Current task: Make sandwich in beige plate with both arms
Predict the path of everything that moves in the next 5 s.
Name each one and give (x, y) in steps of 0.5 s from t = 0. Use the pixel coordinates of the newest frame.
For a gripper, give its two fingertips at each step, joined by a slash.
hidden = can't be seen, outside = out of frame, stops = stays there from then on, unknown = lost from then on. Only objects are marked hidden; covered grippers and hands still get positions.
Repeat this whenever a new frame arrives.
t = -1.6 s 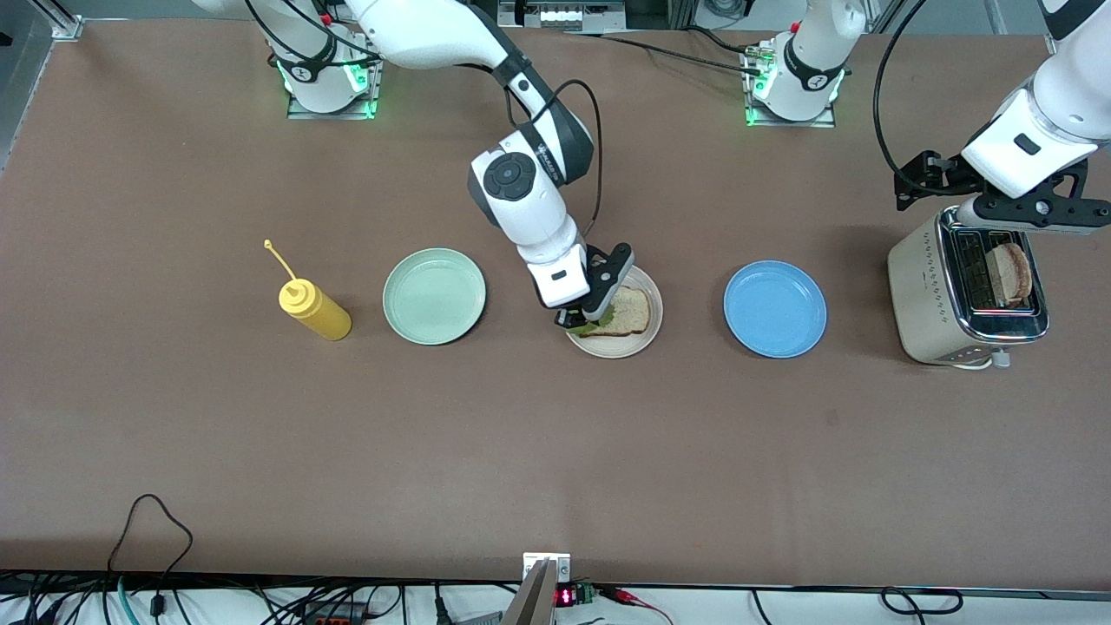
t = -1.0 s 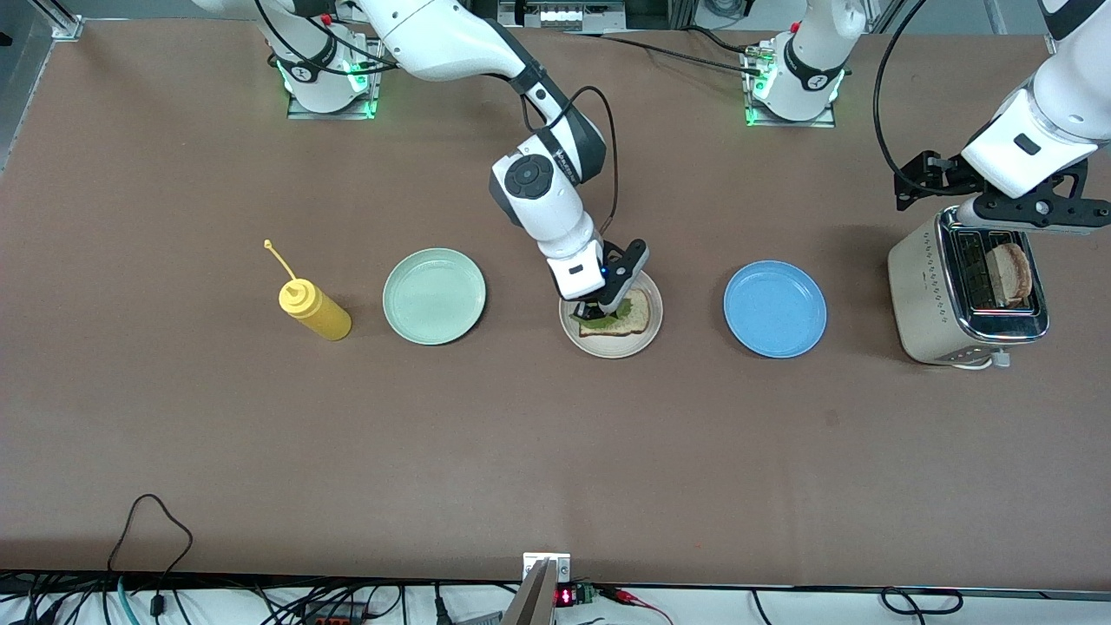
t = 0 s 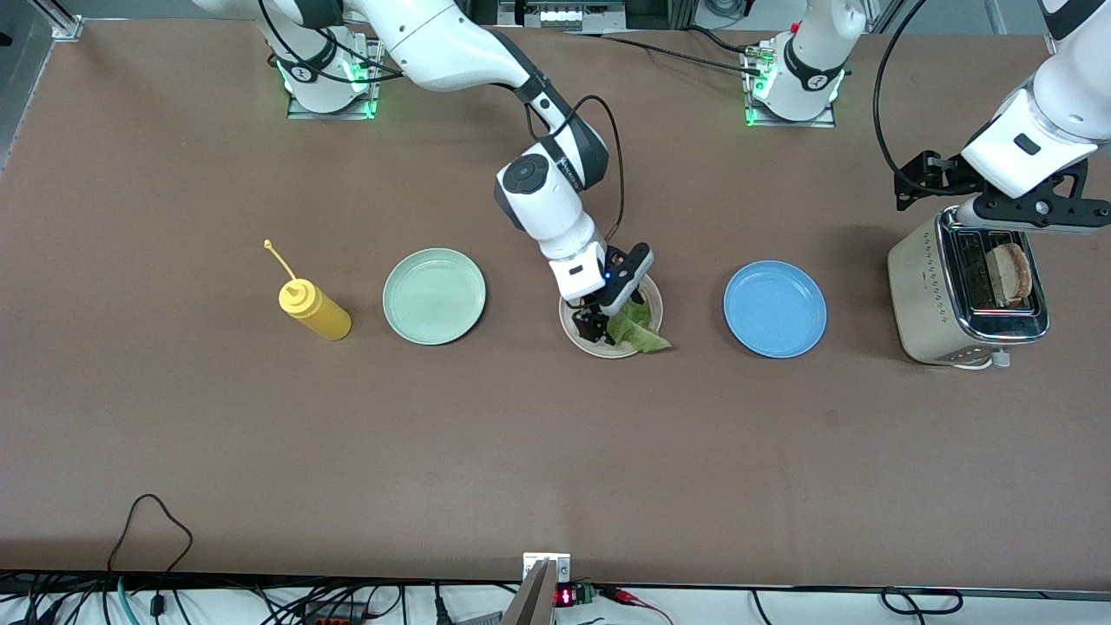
toasted bread slice: (1009, 273) (1009, 273) (1009, 273) (1009, 273) (1009, 273) (1009, 273) (1009, 271) (1014, 255) (1013, 220) (854, 219) (711, 255)
robot's left gripper: (901, 205)/(972, 210) (904, 206)/(975, 210) (979, 241)/(1046, 236) (1025, 274)/(1088, 272) (1012, 276)/(1071, 277) (991, 270)/(1044, 272) (1003, 270)/(1016, 270) (1029, 244)/(1037, 244) (1036, 204)/(1043, 205) (873, 205)/(879, 207) (731, 250)/(734, 252)
robot's right gripper: (611, 343)/(638, 306) (566, 367)/(601, 327) (450, 391)/(495, 352) (287, 367)/(342, 344) (170, 291)/(232, 286) (122, 239)/(190, 237) (107, 222)/(174, 227) (89, 218)/(160, 222) (87, 214)/(160, 217) (79, 213)/(155, 210) (77, 213)/(153, 209)

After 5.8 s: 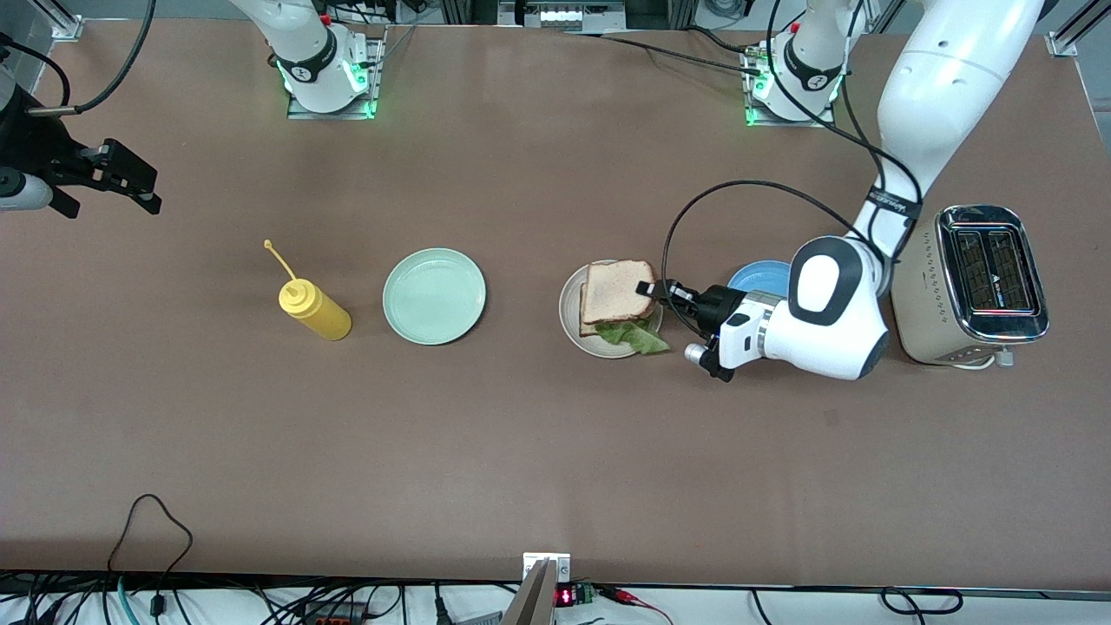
robot's left gripper: (638, 287)/(640, 289) (633, 290)/(635, 292) (633, 292)/(635, 294) (635, 295)/(637, 297) (634, 294)/(645, 307) (655, 299)/(672, 323) (699, 290)/(718, 322) (746, 288)/(775, 320) (794, 259)/(849, 279) (871, 229)/(943, 238) (906, 197)/(979, 200)
robot's right gripper: (79, 212)/(154, 209) (79, 212)/(154, 209) (79, 212)/(154, 209) (79, 212)/(154, 209) (78, 212)/(154, 209) (77, 212)/(152, 209) (76, 212)/(151, 209) (76, 212)/(151, 209) (72, 211)/(149, 208) (68, 211)/(145, 207) (53, 208)/(133, 204)

